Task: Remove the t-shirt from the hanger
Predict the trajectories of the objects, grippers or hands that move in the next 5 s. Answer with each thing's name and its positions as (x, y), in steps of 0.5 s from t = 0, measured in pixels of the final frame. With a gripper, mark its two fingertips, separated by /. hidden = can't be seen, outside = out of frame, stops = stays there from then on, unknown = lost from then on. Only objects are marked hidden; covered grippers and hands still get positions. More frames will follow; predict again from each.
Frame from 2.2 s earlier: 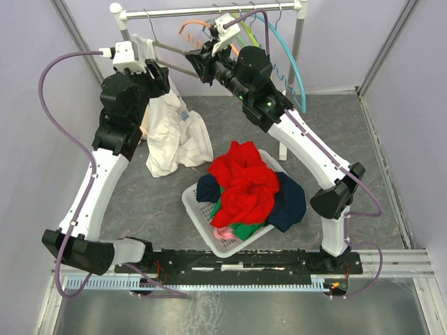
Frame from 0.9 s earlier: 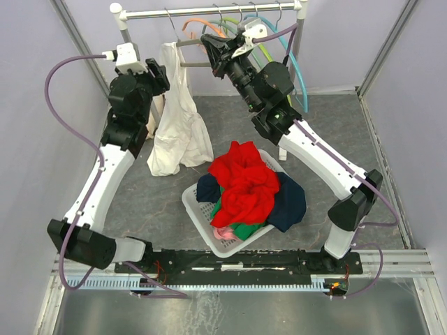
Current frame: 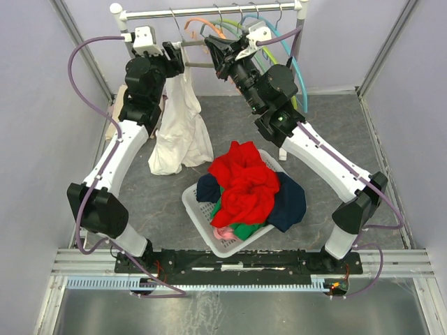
white t-shirt: (181, 121) (181, 121) (181, 121) (181, 120) (181, 118) (184, 108) (187, 100) (190, 96) (191, 96) (188, 100) (186, 110)
grey hanger: (193, 54) (194, 54) (195, 54) (196, 55) (198, 56) (203, 54) (209, 55) (216, 61) (225, 68) (230, 65) (226, 60)
robot's left gripper: (163, 52)/(181, 49) (161, 60)/(179, 58) (164, 60)/(183, 59) (174, 59)/(183, 58) (176, 47)/(176, 47) (172, 28)/(172, 28) (170, 21)/(170, 21) (171, 22)/(171, 22) (170, 29)/(170, 29) (166, 25)/(166, 25) (170, 46)/(170, 46)
robot's right gripper: (207, 38)/(207, 38) (208, 37)/(208, 37) (209, 38)/(209, 38) (210, 40)/(210, 40) (214, 44)/(214, 44) (221, 49)/(221, 49) (231, 52)/(231, 52) (241, 53)/(241, 53) (247, 59)/(247, 59) (263, 60)/(263, 60) (248, 52)/(248, 52)

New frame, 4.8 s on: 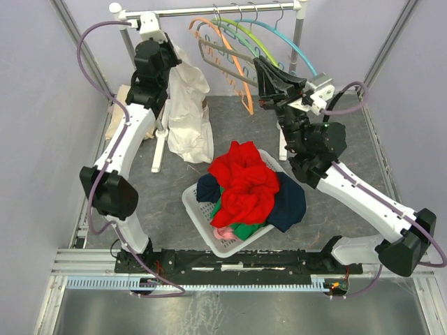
white t-shirt: (189, 107) (183, 114) (182, 125) (184, 124) (182, 118) (188, 111) (192, 110) (209, 115) (226, 121) (240, 132) (243, 153)
grey hanger: (230, 62) (218, 57) (209, 52) (205, 54) (191, 48) (199, 54) (192, 48) (195, 49) (200, 51) stops
robot's left gripper: (172, 43)/(172, 43) (162, 53)/(162, 53) (168, 62)/(168, 62) (166, 56)/(166, 56) (165, 48)/(165, 48) (171, 32)/(171, 32) (177, 30)/(177, 30) (167, 40)/(167, 40) (159, 73)/(159, 73) (178, 121)/(178, 121) (180, 140)/(196, 139)
robot's right gripper: (257, 57)/(257, 57) (236, 47)/(236, 47) (224, 44)/(224, 44) (216, 47)/(222, 45) (240, 64)/(262, 54) (226, 111)/(242, 93) (201, 136)/(214, 118) (208, 124)/(208, 124) (250, 117)/(250, 117) (273, 119)/(273, 119) (265, 143)/(265, 143)

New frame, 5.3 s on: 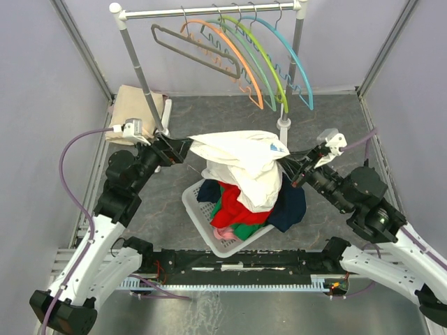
white t-shirt: (244, 164) (253, 165) (251, 169) (260, 157) (275, 153) (255, 167) (243, 185) (238, 193) (239, 191) (243, 189) (244, 189)
robot's left gripper: (173, 140)/(190, 138) (182, 141)/(197, 145) (192, 143)/(204, 153) (180, 148)/(196, 148) (178, 150)/(196, 148) (180, 153)/(199, 151) (180, 154)/(200, 153) (174, 156)/(194, 154) (169, 156)/(190, 153) (166, 160)/(187, 156) (162, 159)/(183, 154)
robot's right gripper: (275, 152)/(275, 152) (291, 149)/(291, 149) (276, 146)/(276, 146) (296, 136)/(296, 136) (314, 129)/(314, 129) (268, 134)/(268, 134) (247, 168)/(247, 168) (236, 183)/(236, 183) (239, 183)/(245, 180) (260, 179)/(278, 173) (321, 173)/(344, 180)

